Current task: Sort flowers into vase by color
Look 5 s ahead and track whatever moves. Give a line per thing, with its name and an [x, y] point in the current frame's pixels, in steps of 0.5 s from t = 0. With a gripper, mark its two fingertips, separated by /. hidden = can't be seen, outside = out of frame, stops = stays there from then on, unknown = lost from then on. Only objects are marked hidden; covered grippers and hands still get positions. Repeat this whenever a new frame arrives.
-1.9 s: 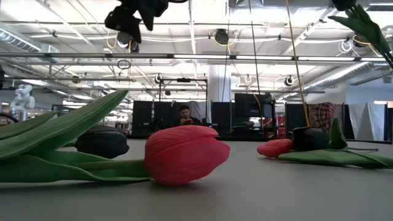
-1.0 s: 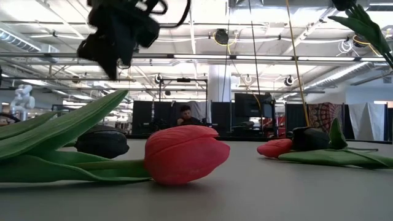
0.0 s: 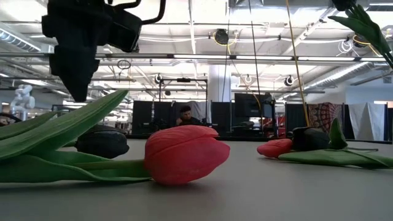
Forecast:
black tulip: [61, 139] [59, 139] [58, 139] [58, 139] [58, 139] [58, 139] [58, 139] [60, 139] [67, 140] [76, 143] [82, 142]
robot's left gripper: [81, 102]/[85, 85] [69, 146]/[73, 131] [52, 145]/[57, 127] [57, 148]/[62, 132] [44, 150]/[48, 134] [52, 150]/[58, 136] [55, 152]/[63, 138] [66, 143]/[70, 137] [66, 139]/[67, 139] [108, 134]/[108, 134] [132, 133]/[132, 132]

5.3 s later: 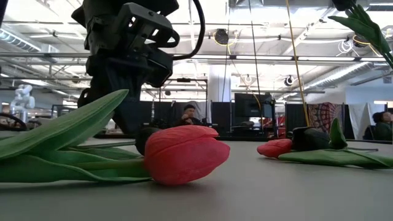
black tulip: [85, 141] [85, 141] [86, 142] [86, 142] [86, 143] [86, 143] [86, 143] [110, 109] [149, 68] [187, 38] [217, 19]
robot's left gripper: [130, 133]/[132, 131] [132, 137]/[141, 129] [123, 143]/[131, 136] [124, 143]/[132, 136] [126, 152]/[135, 146] [126, 157]/[135, 151] [131, 154]/[132, 154] [156, 124]/[157, 123] [220, 36]/[221, 34] outside outside

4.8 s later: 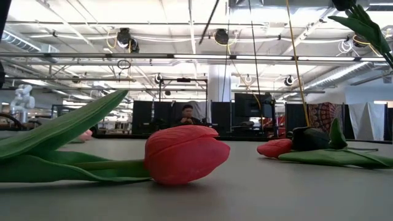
black tulip: [210, 20] [225, 18] [227, 19] [240, 15] [247, 17] [254, 18] [257, 20] [258, 18] stops

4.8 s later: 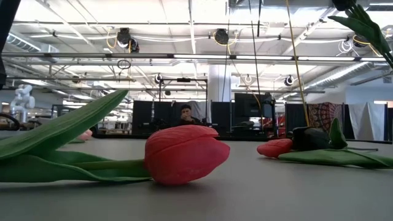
black tulip: [260, 17] [261, 17] [264, 16] hidden hidden [383, 18] [391, 18] hidden hidden hidden hidden

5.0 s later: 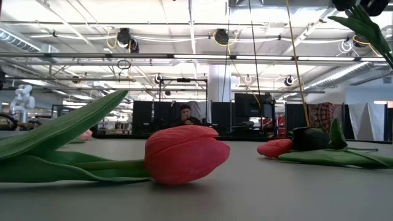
black tulip: hidden hidden hidden hidden [383, 11] [377, 23] [371, 34] [361, 42] [350, 45] [350, 46] [350, 48]
robot's right gripper: outside outside outside outside outside outside/[358, 12] outside/[370, 28] outside outside outside outside

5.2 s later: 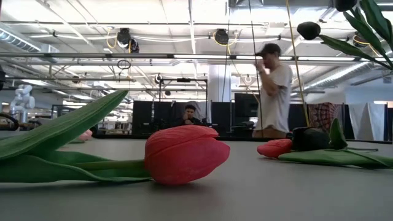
robot's right gripper: outside outside outside outside outside [241, 25]/[241, 25] [248, 37]/[248, 37] [246, 65]/[246, 65] [237, 85]/[237, 85] [231, 88]/[231, 88] [243, 101]/[243, 101]

